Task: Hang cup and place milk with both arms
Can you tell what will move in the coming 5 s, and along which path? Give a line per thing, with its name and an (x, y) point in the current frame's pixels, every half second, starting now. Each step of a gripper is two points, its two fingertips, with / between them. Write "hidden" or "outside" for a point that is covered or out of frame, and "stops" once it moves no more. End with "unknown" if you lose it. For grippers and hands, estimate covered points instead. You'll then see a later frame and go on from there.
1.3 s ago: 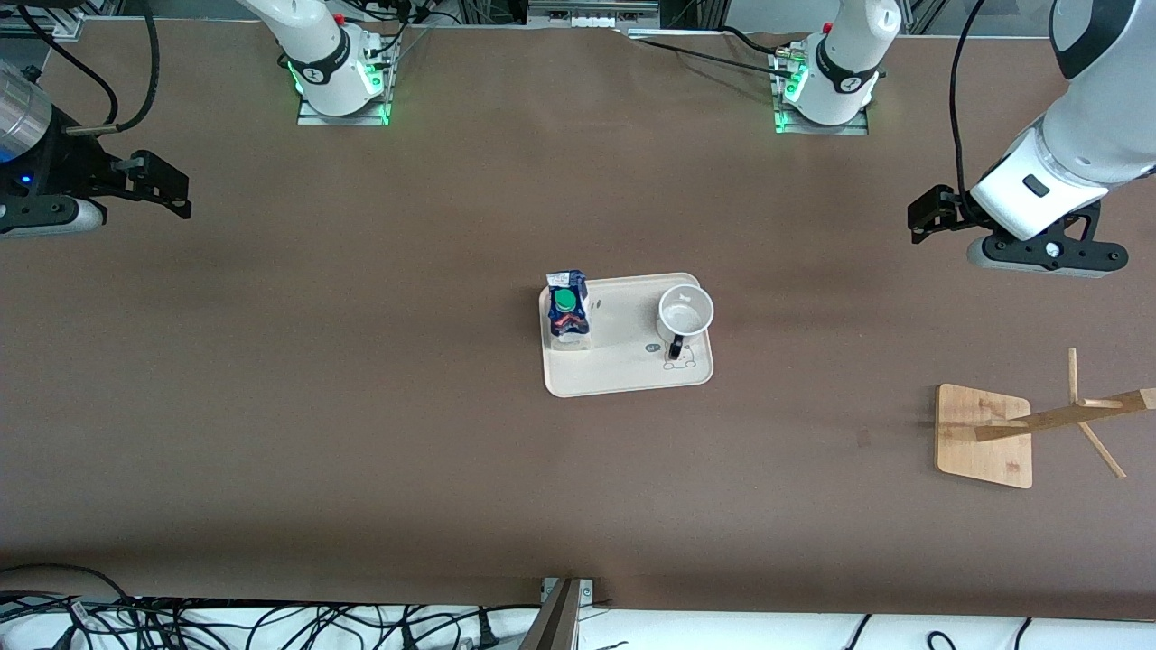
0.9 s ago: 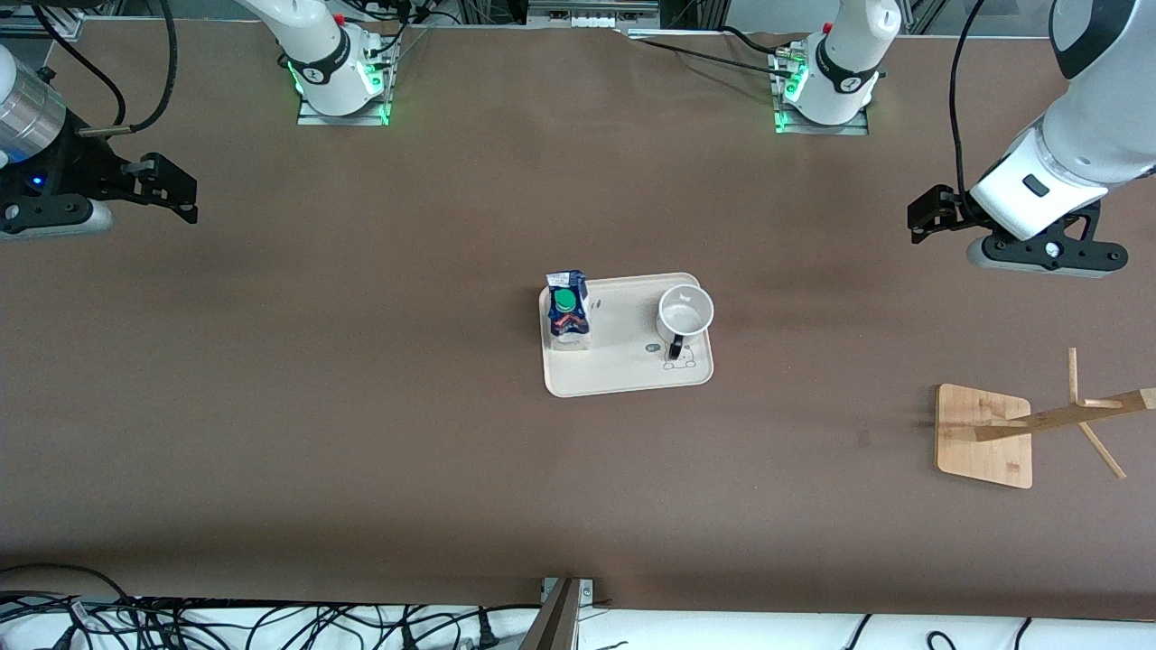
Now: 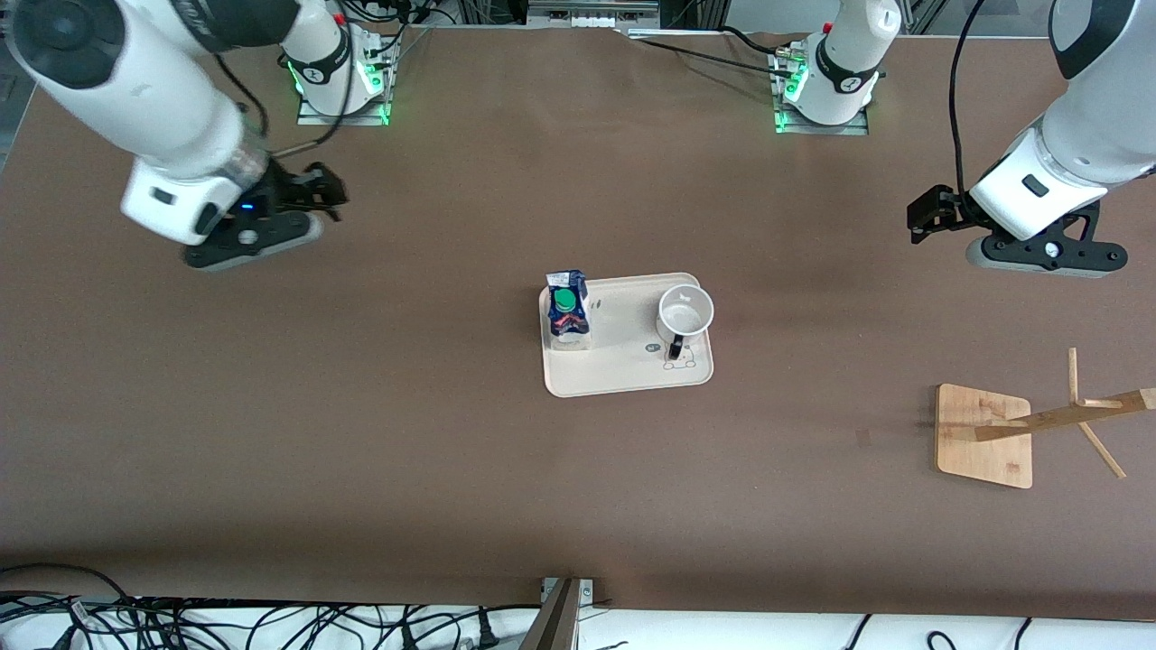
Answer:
blue and white milk carton: (567, 309) (567, 309) (567, 309) (567, 309) (562, 309) (486, 320) (376, 326) (296, 323) (295, 316) stops
white smiley cup with black handle: (685, 314) (685, 314) (685, 314) (685, 314) (685, 314) (685, 314) hidden hidden (685, 314) (693, 317) (771, 338)
robot's left gripper: (916, 238)/(990, 244) (905, 238)/(978, 243) (898, 246)/(969, 250) (883, 250)/(953, 255) (843, 286)/(910, 289) (825, 334)/(890, 335) (712, 354)/(768, 349) (635, 305)/(685, 300) (639, 302)/(681, 299) (658, 308)/(665, 308) (719, 338)/(722, 338)
robot's right gripper: (264, 237)/(332, 217) (438, 260)/(498, 249) (529, 292)/(586, 292) (553, 295)/(602, 297) (563, 303)/(582, 304) (510, 300)/(525, 300) (342, 324)/(356, 321) (267, 316)/(282, 312) (269, 312)/(286, 309) (265, 313)/(291, 308) (245, 321)/(294, 311)

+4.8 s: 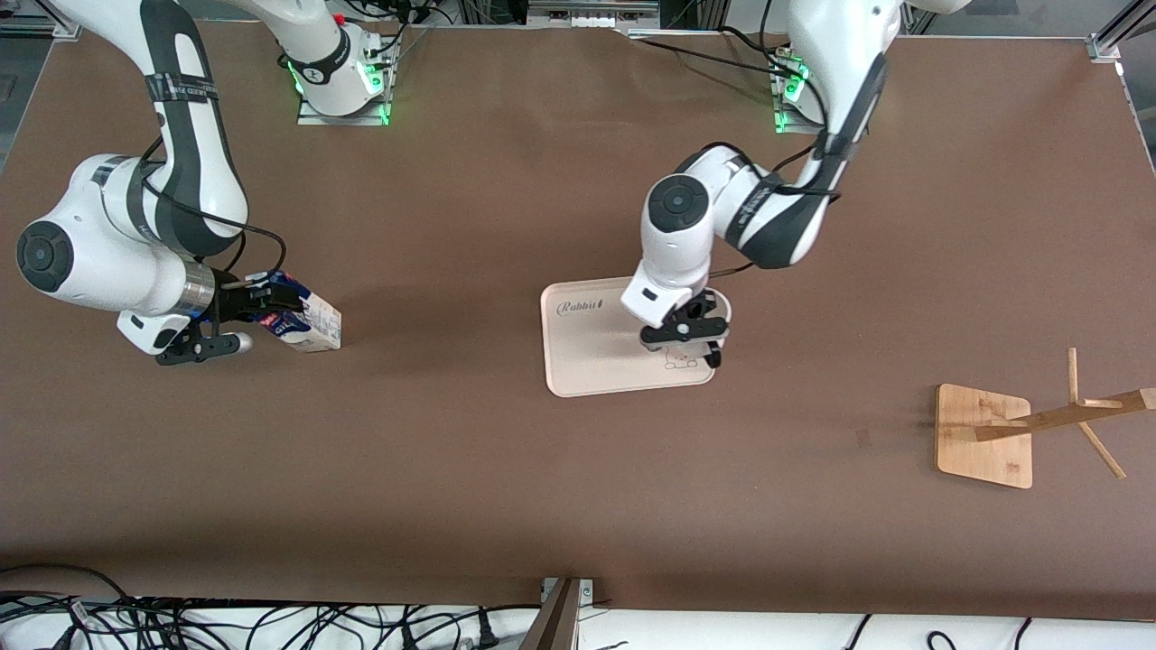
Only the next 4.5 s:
white smiley cup with black handle: (703, 321) (866, 364) (982, 400) (1037, 395) (1055, 376) (1075, 400) (1071, 432) (1058, 416) (1057, 404) (1057, 403)
robot's left gripper: (673, 326)/(676, 326) (829, 366)/(833, 366) (960, 387)/(964, 388) (1004, 374)/(1008, 374) (1029, 363)/(1033, 363) (1036, 352)/(1054, 353) (975, 344)/(1043, 355) (953, 316)/(1025, 326) (961, 278)/(1035, 284) (949, 267)/(1021, 272)
robot's right gripper: (250, 316)/(297, 307) (230, 327)/(282, 314) (162, 284)/(225, 266) (130, 245)/(199, 224) (110, 226)/(182, 207) (102, 226)/(176, 207) (103, 233)/(179, 221) (116, 241)/(192, 233) (104, 231)/(177, 225) (110, 231)/(183, 225)

